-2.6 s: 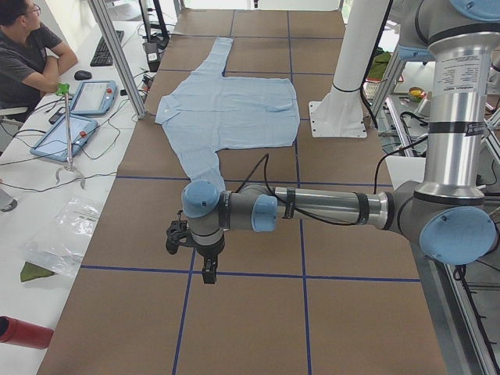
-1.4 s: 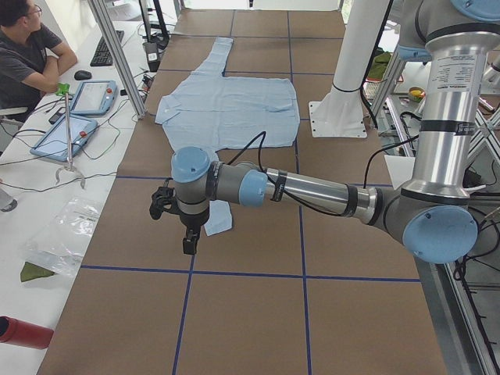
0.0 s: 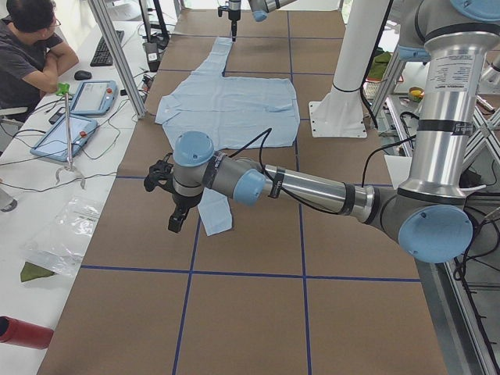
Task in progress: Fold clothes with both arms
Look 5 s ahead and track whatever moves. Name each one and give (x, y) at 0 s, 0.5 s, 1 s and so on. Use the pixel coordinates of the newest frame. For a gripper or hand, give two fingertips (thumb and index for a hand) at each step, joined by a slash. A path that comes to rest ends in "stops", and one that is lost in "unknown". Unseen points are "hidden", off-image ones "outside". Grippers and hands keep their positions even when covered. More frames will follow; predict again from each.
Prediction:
human hand on the left: (53, 53)/(51, 54) (52, 52)/(50, 53) (50, 50)/(47, 51) (47, 47)/(44, 48) (47, 47)/(45, 48) (48, 50)/(52, 54) (46, 63)/(52, 67) (42, 85)/(46, 88) (38, 97)/(41, 100) (35, 101)/(37, 105) (33, 105)/(35, 109)
human hand on the right: outside outside outside outside outside (42, 88)/(41, 96) (48, 79)/(49, 87) (60, 63)/(63, 71) outside outside outside

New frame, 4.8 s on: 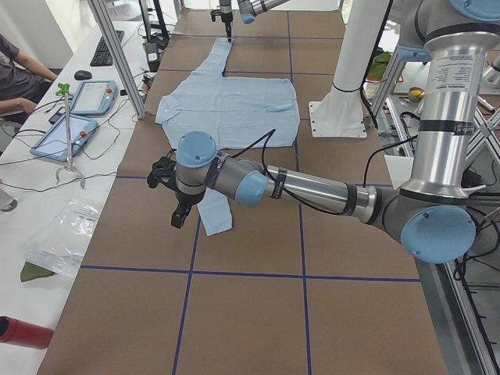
human hand on the left: (34, 104)/(35, 109) (33, 105)/(34, 110) (33, 105)/(35, 109) (33, 104)/(35, 109) (33, 104)/(36, 108) (33, 105)/(35, 109) (32, 106)/(35, 110) (32, 103)/(35, 107) (34, 87)/(37, 92) (34, 94)/(37, 98) (34, 100)/(37, 105)
robot's left gripper: (180, 223)/(194, 199) (180, 222)/(194, 198) (180, 221)/(194, 197) (180, 221)/(194, 197) (180, 221)/(193, 197) (180, 223)/(194, 199) (182, 229)/(195, 205) (183, 233)/(196, 208) stops
robot's right gripper: (231, 42)/(230, 39) (231, 42)/(231, 39) (232, 42)/(231, 39) (230, 41)/(230, 40) (226, 38)/(226, 38) (217, 34)/(217, 34) (206, 38)/(206, 38) (200, 64)/(200, 64) (200, 84)/(200, 84) (202, 99)/(202, 99) (212, 119)/(209, 115)

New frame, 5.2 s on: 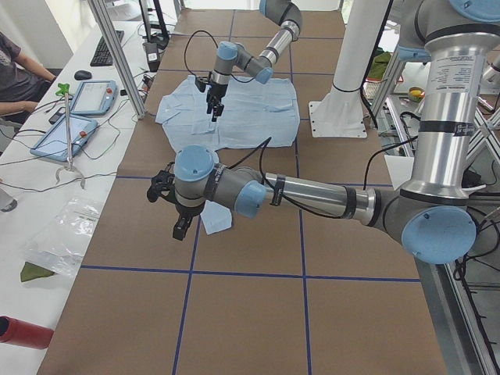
human hand on the left: (34, 103)/(37, 107) (34, 104)/(37, 107) (34, 104)/(37, 107) (34, 104)/(37, 107) (34, 104)/(37, 107) (36, 102)/(39, 105) (39, 96)/(43, 98) (41, 91)/(46, 93) (40, 94)/(44, 96) (39, 95)/(43, 97) (37, 98)/(41, 101)
human hand on the right: outside outside outside outside outside outside outside (61, 63)/(61, 68) (55, 12)/(60, 12) (62, 12)/(68, 8) (63, 40)/(69, 37)
robot's left gripper: (182, 234)/(194, 210) (182, 233)/(193, 208) (192, 225)/(197, 201) (206, 225)/(207, 202) (210, 237)/(209, 214) (219, 233)/(216, 212) (227, 228)/(223, 211) (227, 230)/(224, 215) (227, 231)/(224, 218) (229, 230)/(226, 219) (229, 229)/(227, 221)
robot's right gripper: (213, 121)/(209, 115) (210, 110)/(207, 100) (209, 76)/(207, 67) (211, 49)/(209, 43) (213, 35)/(210, 29) stops

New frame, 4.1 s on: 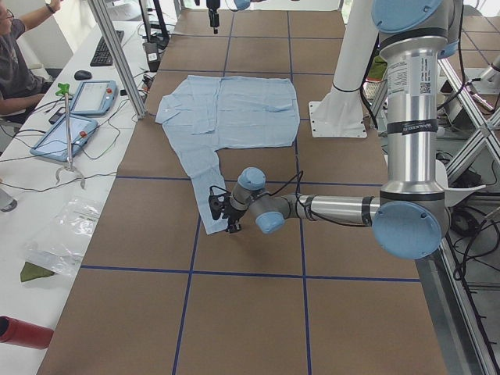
light blue long-sleeved shirt: (224, 123) (224, 123) (224, 124) (224, 124) (225, 122) (225, 121) (225, 119) (226, 117) (227, 115) stops
human hand on the left: (40, 95)/(44, 96) (39, 95)/(43, 97) (36, 100)/(40, 103) (34, 103)/(37, 106) (34, 104)/(37, 107) (34, 104)/(37, 107) (34, 104)/(37, 107) (35, 103)/(38, 106) (37, 100)/(40, 102) (39, 96)/(43, 98) (41, 94)/(45, 95)
human hand on the right: (53, 2)/(60, 0) (64, 15)/(70, 10) (61, 50)/(67, 48) (56, 72)/(61, 74) (57, 72)/(61, 74) (57, 72)/(61, 74) (57, 72)/(61, 74) (57, 72)/(61, 74) outside outside outside
robot's left gripper: (228, 231)/(224, 218) (229, 230)/(227, 219) (229, 229)/(227, 222) (229, 224)/(229, 224) (229, 208)/(229, 207) (225, 181)/(225, 181) (214, 144)/(214, 144) (204, 113)/(204, 113) (194, 91)/(194, 91) (197, 76)/(197, 76) (205, 79)/(205, 79)
robot's right gripper: (216, 35)/(213, 28) (216, 35)/(213, 28) (216, 35)/(213, 28) (217, 35)/(213, 28) (218, 34)/(214, 28) (220, 34)/(217, 27) (226, 30)/(223, 24) (229, 27)/(226, 21) stops

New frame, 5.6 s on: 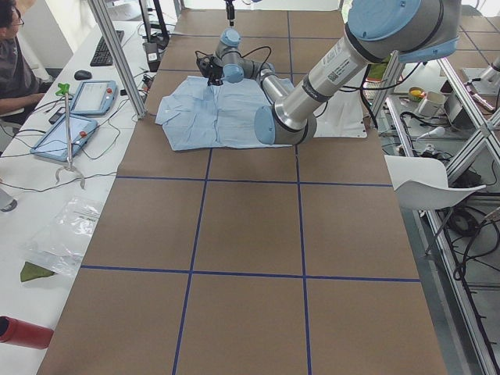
robot's left gripper: (210, 85)/(209, 85) (209, 85)/(209, 85) (208, 82)/(208, 82) (206, 83)/(206, 83) (213, 81)/(215, 77) (214, 83)/(221, 72) (217, 92)/(224, 80) (227, 108)/(235, 94) (238, 129)/(245, 114) (243, 134)/(248, 119) (245, 132)/(250, 117)
robot's right gripper: (232, 27)/(230, 21) (233, 27)/(231, 21) (233, 26)/(230, 20) (233, 26)/(230, 20) (232, 26)/(230, 20) (232, 26)/(230, 20) (233, 25)/(232, 21) (240, 32)/(239, 26) (254, 48)/(254, 41) (272, 65)/(272, 57) (280, 70)/(280, 63)

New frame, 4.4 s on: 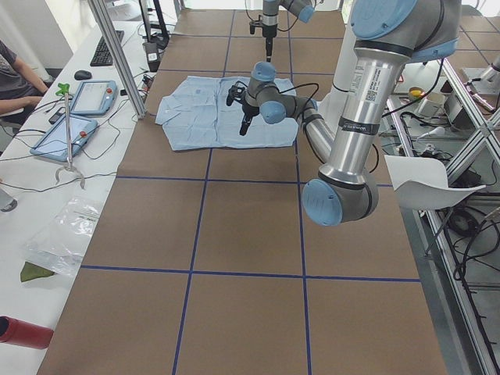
robot's left gripper: (242, 134)/(247, 119) (244, 133)/(250, 117) (245, 132)/(251, 116) (246, 131)/(251, 116) (246, 132)/(251, 116) (245, 132)/(251, 116) (245, 131)/(251, 116) (245, 131)/(251, 116) (245, 132)/(251, 116) (253, 135)/(255, 118) (279, 137)/(277, 122)
robot's right gripper: (268, 62)/(268, 54) (279, 69)/(279, 61) (282, 75)/(281, 66) (285, 82)/(284, 73) (288, 84)/(287, 77) (286, 84)/(285, 78) (285, 85)/(284, 79) (283, 82)/(283, 80) (283, 81)/(283, 81) (281, 79)/(281, 79) (280, 76)/(280, 76)

